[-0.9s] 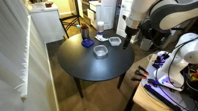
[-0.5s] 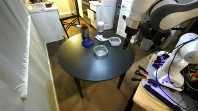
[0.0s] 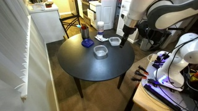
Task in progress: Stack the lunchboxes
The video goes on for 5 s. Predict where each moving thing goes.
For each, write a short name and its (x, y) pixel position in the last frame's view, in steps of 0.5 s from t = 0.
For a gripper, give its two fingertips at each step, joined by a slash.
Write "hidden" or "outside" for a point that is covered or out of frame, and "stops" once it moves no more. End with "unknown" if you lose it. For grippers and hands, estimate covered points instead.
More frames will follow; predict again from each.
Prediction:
gripper: (124, 40)/(121, 47) (109, 40)/(105, 46) (102, 45)/(98, 49) (101, 49)/(97, 52) (101, 49)/(97, 52) (101, 49)/(97, 52) (102, 49)/(99, 53) (101, 51)/(97, 54) (100, 51)/(96, 54) (100, 53)/(97, 55) (98, 53)/(97, 53)

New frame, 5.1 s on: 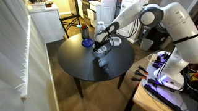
clear plastic lunchbox: (100, 48) (103, 44) (110, 42) (118, 40) (122, 36) (121, 33) (119, 33) (117, 36) (116, 38) (117, 39) (119, 39)
gripper: (97, 52)/(97, 52) (100, 48)/(100, 48) (109, 48)/(108, 48) (116, 44)/(115, 44) (118, 40)/(118, 40) (118, 36)/(117, 36) (113, 35)/(113, 35) (111, 41)/(111, 41) (112, 42)/(112, 42) (115, 41)/(115, 42) (117, 41)/(117, 41)

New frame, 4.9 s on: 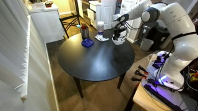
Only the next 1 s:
gripper: (117, 41)/(117, 41) (117, 40)/(115, 42) (114, 37)/(110, 39)

